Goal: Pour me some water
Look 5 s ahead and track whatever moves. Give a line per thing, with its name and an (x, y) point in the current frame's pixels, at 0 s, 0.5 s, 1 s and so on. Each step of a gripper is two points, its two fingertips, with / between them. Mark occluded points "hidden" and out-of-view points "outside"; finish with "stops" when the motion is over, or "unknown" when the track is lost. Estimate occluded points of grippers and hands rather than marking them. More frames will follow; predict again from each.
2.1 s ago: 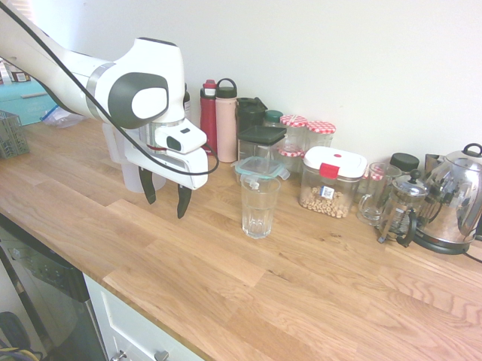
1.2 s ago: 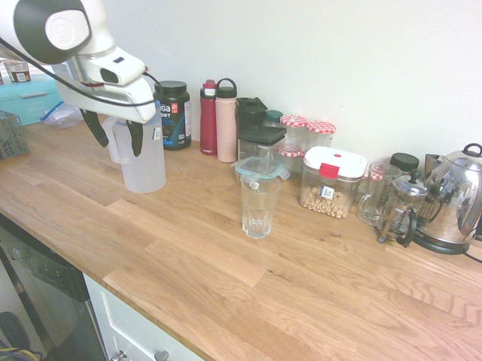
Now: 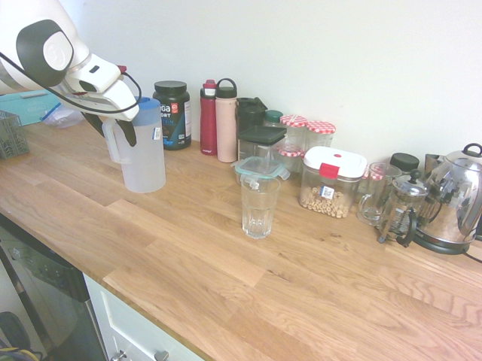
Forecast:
translucent pitcher with blue lid: (139, 144) (139, 144) (137, 143) (136, 141) (165, 109) (197, 76) (243, 90) (286, 112) (296, 144) (312, 200) (305, 213)
gripper: (133, 140)/(107, 134) (127, 134)/(110, 130) (121, 134)/(115, 133) (118, 128)/(116, 127) (138, 80)/(135, 79) (212, 57)/(209, 57) (277, 68)/(274, 67) (322, 95)/(319, 95) (329, 113)/(326, 112) (352, 203)/(348, 203) (333, 192)/(330, 192)

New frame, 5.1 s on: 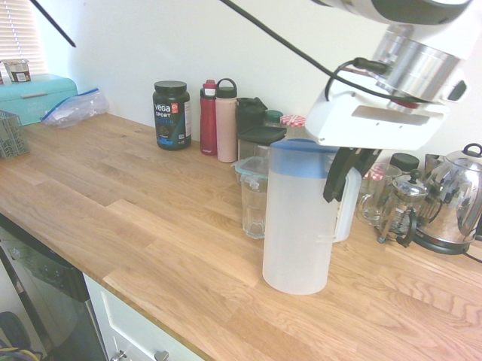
translucent pitcher with blue lid: (304, 215) (298, 198) (312, 205) (308, 212) (311, 207) (302, 195) (216, 133) (150, 114) (125, 128) (135, 140) (132, 146)
gripper: (330, 189)/(327, 190) (321, 160)/(318, 161) (315, 169)/(312, 170) (313, 165)/(311, 167) (312, 160)/(310, 162) (304, 149)/(301, 150) (224, 82)/(220, 82) (133, 102)/(129, 102) (107, 116)/(104, 116) (112, 138)/(110, 137) (108, 141)/(106, 140)

